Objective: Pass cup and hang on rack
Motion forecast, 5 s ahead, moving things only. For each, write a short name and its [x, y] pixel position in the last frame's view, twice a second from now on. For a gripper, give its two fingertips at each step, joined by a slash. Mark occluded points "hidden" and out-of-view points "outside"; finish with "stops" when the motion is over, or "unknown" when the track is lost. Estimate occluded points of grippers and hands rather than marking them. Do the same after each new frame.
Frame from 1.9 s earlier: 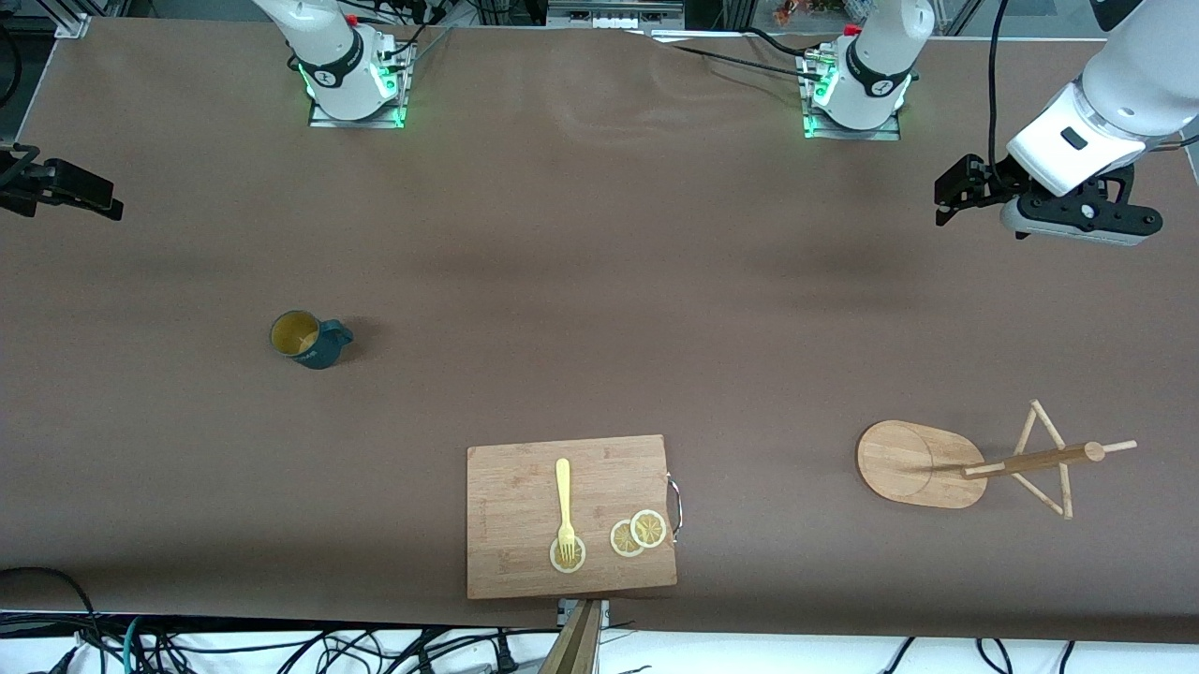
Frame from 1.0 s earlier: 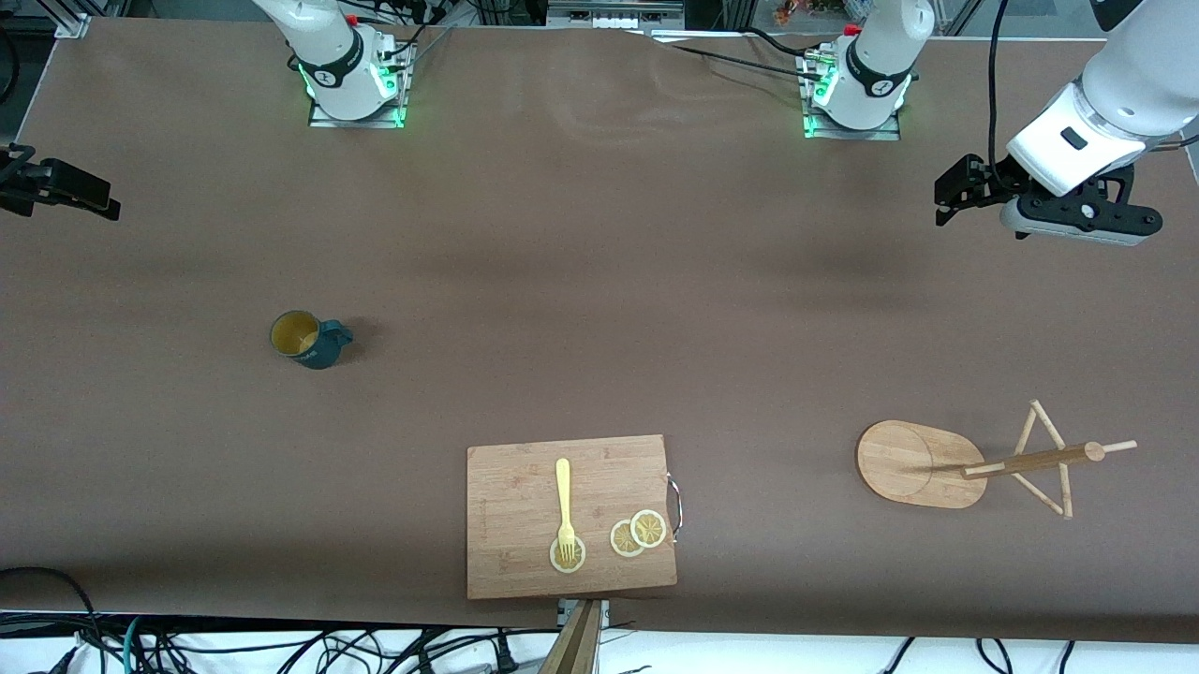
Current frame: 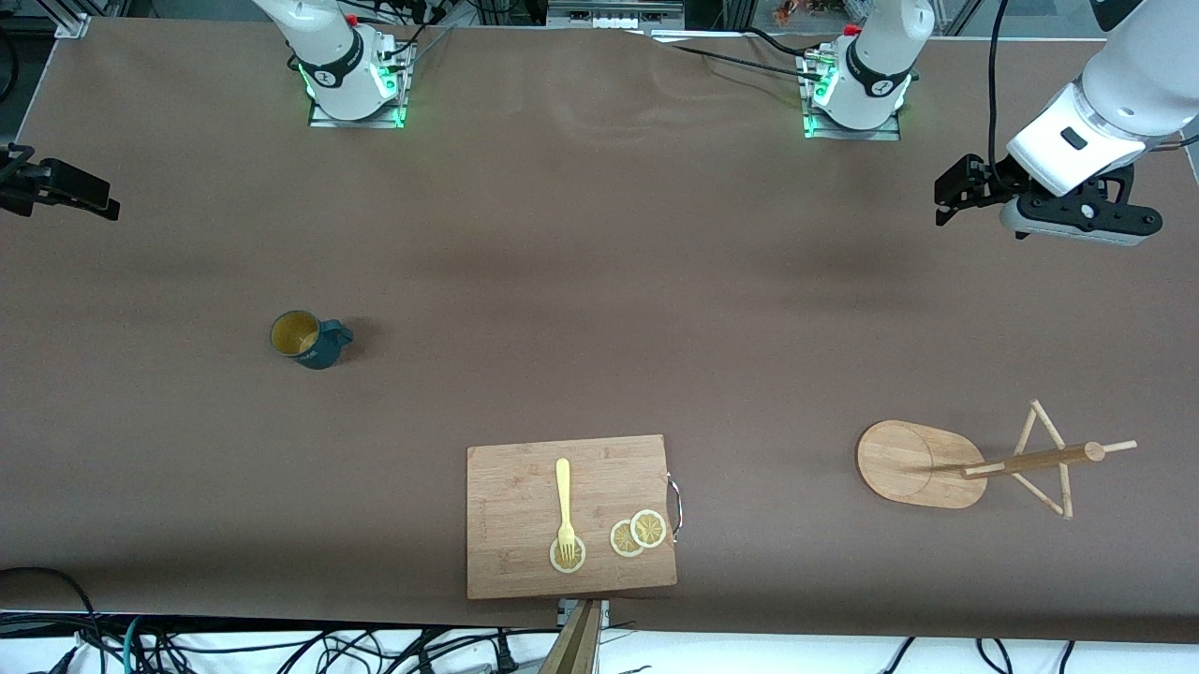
teal mug with yellow interior: [309, 339] [309, 339] [309, 339] [309, 339] [309, 339] [309, 339] [309, 339] [309, 339] [311, 342] [317, 349] [400, 352]
robot's right gripper: [34, 207]/[113, 212] [33, 208]/[113, 212] [48, 221]/[125, 225] [84, 254]/[155, 257] [145, 302]/[206, 304] [197, 320]/[252, 320] [229, 331]/[280, 331] [243, 340]/[292, 341] [256, 340]/[291, 340] [280, 344]/[282, 344] [319, 363]/[322, 363]

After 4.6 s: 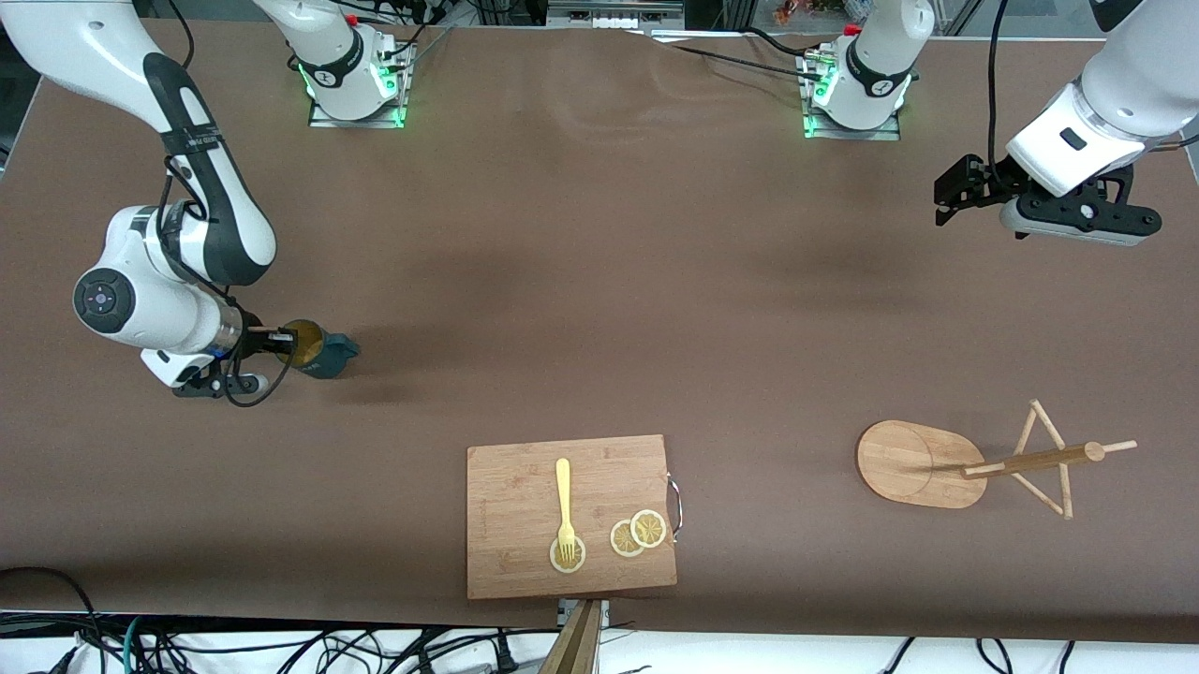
teal mug with yellow interior: [318, 350] [420, 353] [522, 355] [615, 336] [678, 303] [702, 287] stops
robot's left gripper: [940, 219]/[1012, 231] [940, 219]/[1012, 231] [940, 219]/[1013, 231] [940, 219]/[1013, 231] [940, 219]/[1013, 231] [940, 219]/[1013, 231] [940, 219]/[1013, 231] [940, 219]/[1013, 231] [939, 219]/[1011, 231] [905, 257]/[970, 268] [886, 292]/[946, 309]
robot's right gripper: [283, 348]/[286, 348] [337, 364]/[339, 364] [485, 351]/[487, 351] [591, 327]/[593, 327] [648, 294]/[651, 295] [674, 277]/[676, 277] [668, 272]/[684, 278] [633, 272]/[683, 287] [547, 299]/[606, 302] [402, 335]/[467, 322] [225, 350]/[297, 338]

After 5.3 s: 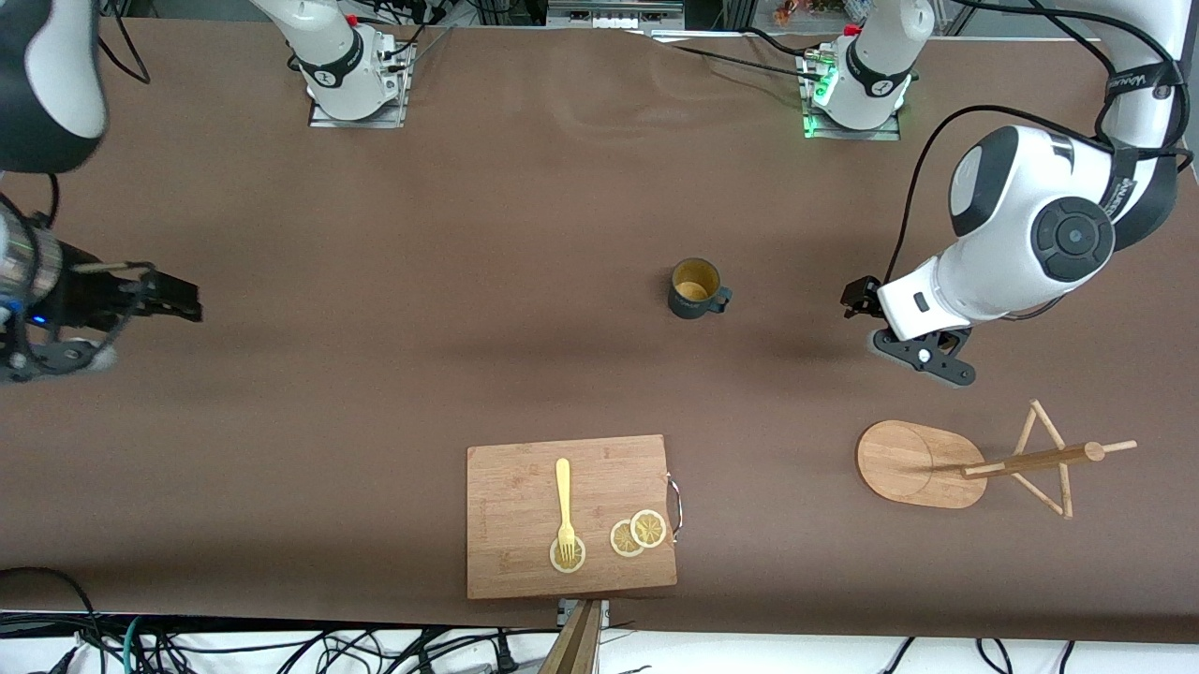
teal mug with yellow interior: [697, 288] [697, 288] [697, 288] [697, 288] [697, 288] [697, 288] [697, 288] [696, 287] [695, 287] [694, 291] [734, 295]
robot's left gripper: [850, 311]/[905, 335] [855, 319]/[904, 356] [804, 315]/[838, 363] [733, 285]/[744, 342] [744, 288]/[744, 343] [745, 271]/[735, 323] [733, 268]/[720, 315] [726, 279]/[716, 312] [716, 288]/[713, 301] [712, 288]/[709, 299] [753, 289]/[751, 300]
robot's right gripper: [119, 323]/[196, 314] [42, 264]/[122, 265] [18, 228]/[102, 230] stops

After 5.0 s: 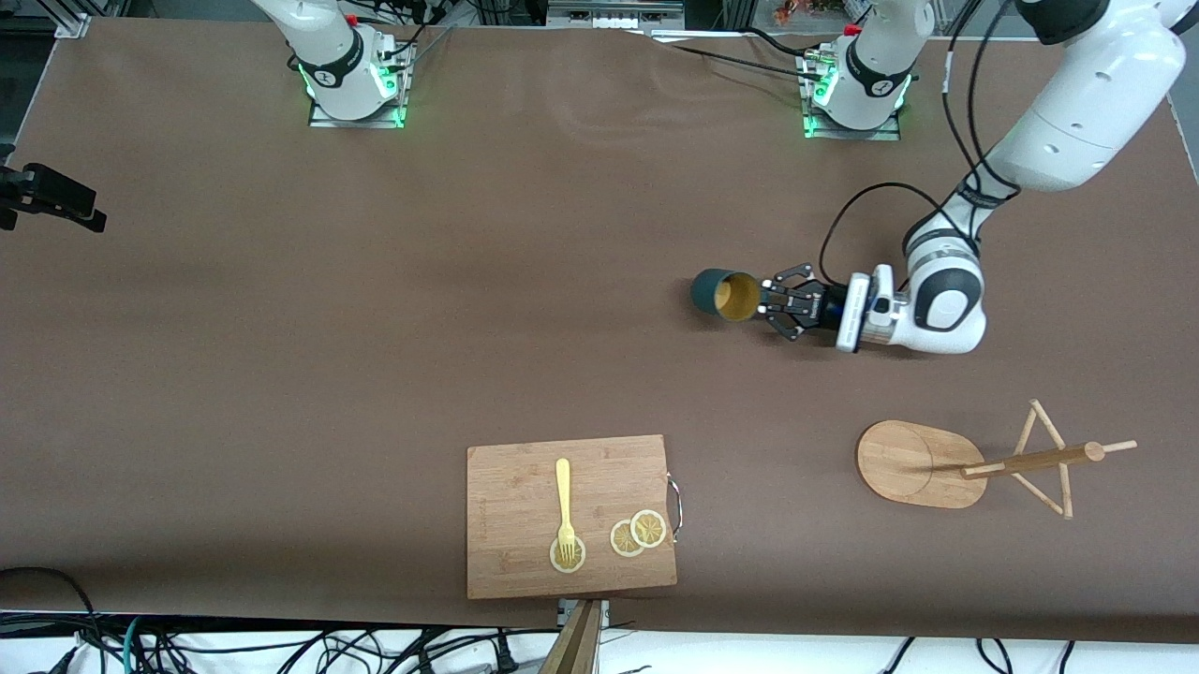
teal mug with yellow interior: [725, 294] [837, 313] [911, 317] [963, 327] [990, 345] [1011, 362] [1027, 379] [1035, 391] [1037, 399] [1040, 406] [1033, 411]
robot's left gripper: [747, 288]/[744, 300] [844, 297]/[843, 308] [939, 290]/[935, 299] [973, 296]/[968, 300] [1009, 319]/[1002, 321] [1042, 337]/[1036, 334] [1056, 356]/[1050, 351] [1064, 370]/[1057, 366] [1069, 378]/[1061, 373] [1072, 386]/[1064, 378] [1074, 386]/[1058, 363]

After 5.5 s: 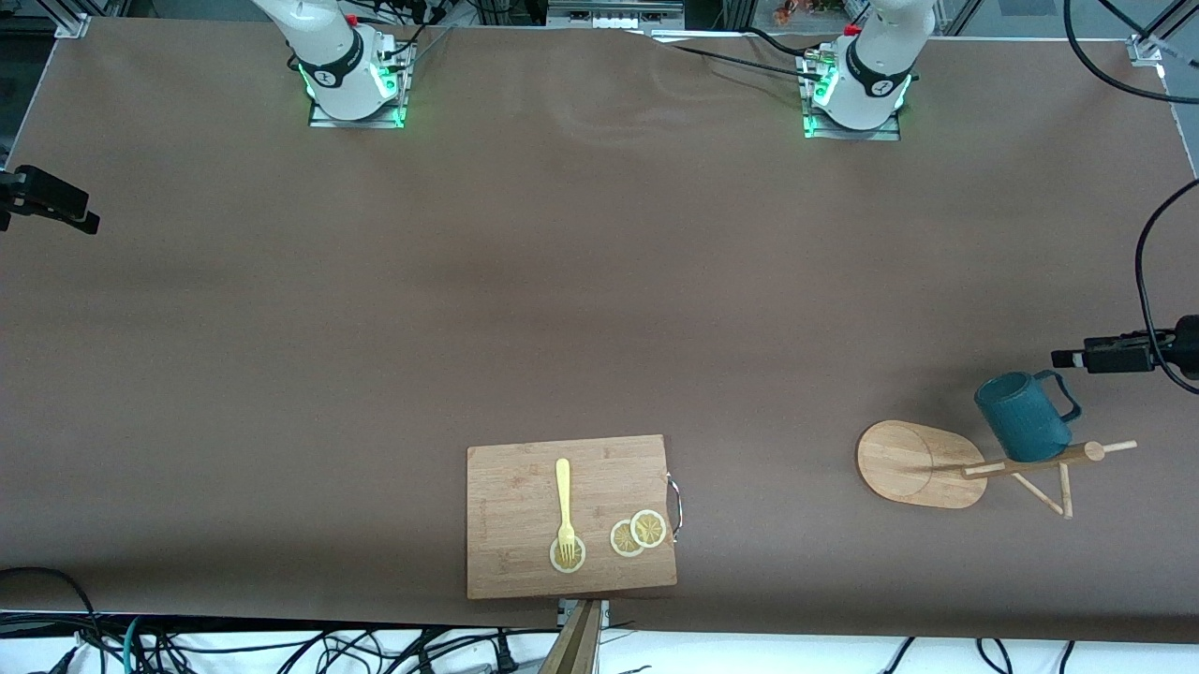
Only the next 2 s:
robot's left gripper: [1052, 357]/[1081, 345] [1014, 325]/[1080, 325] [1005, 277]/[1081, 281] [986, 257]/[1063, 271] [999, 249]/[1074, 263]

